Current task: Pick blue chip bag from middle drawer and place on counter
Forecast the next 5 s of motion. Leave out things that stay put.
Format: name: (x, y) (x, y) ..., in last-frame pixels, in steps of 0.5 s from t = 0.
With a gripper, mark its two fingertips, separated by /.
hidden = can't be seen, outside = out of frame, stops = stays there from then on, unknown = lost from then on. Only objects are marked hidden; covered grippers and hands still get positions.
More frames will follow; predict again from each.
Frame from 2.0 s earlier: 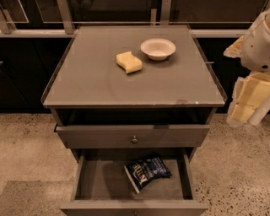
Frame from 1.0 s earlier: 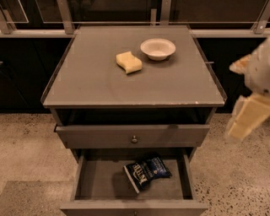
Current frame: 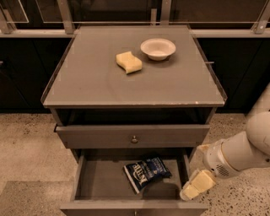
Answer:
robot gripper: (182, 197)/(198, 147) (180, 198)/(199, 149) (165, 199)/(185, 160) (165, 200)/(186, 162) (160, 199)/(180, 162) (150, 194)/(169, 158) (146, 192)/(165, 157) (144, 191)/(164, 156) (140, 185)/(160, 151) (138, 187)/(157, 153) (135, 190)/(155, 155)

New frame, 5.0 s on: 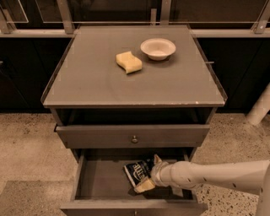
blue chip bag: (146, 173) (147, 173) (145, 172) (143, 172) (140, 172) (143, 173) (148, 176) (161, 175) (174, 169) (174, 163) (175, 158)
robot gripper: (135, 190)/(155, 155) (136, 194)/(157, 159) (138, 191)/(155, 163) (140, 186)/(152, 166) (142, 180)/(148, 170) (145, 177)/(150, 169) (151, 175)/(156, 169) (167, 175)/(173, 168) (183, 171)/(189, 164) (185, 165)/(191, 157) (186, 159)/(193, 151)

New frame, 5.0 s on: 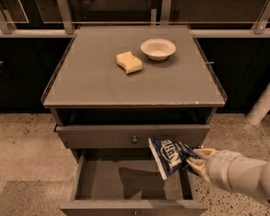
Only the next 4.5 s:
blue chip bag: (175, 158) (185, 135) (196, 123) (198, 113) (200, 102) (188, 89) (174, 79) (174, 79) (172, 81) (170, 79)
robot gripper: (186, 159)/(193, 151) (202, 137)/(210, 126) (216, 125)/(224, 112) (216, 113)/(224, 102) (217, 102)/(224, 91) (201, 86)/(207, 76) (184, 75)/(189, 65) (184, 75)/(189, 65) (182, 77)/(187, 67) (178, 93)/(196, 53)

